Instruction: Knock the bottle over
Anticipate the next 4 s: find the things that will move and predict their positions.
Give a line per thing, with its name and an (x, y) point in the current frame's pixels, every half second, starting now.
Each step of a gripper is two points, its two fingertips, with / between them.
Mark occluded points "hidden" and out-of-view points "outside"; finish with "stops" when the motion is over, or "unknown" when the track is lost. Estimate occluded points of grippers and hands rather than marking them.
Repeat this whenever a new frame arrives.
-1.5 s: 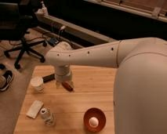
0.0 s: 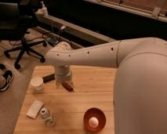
robot gripper: (57, 88)/(73, 88) (57, 88)/(73, 88) (57, 88)/(73, 88) (49, 98)/(65, 94) (41, 108)/(56, 101) (38, 116)/(50, 108) (45, 119)/(48, 115) (43, 116)/(46, 114) (41, 113)/(44, 112)

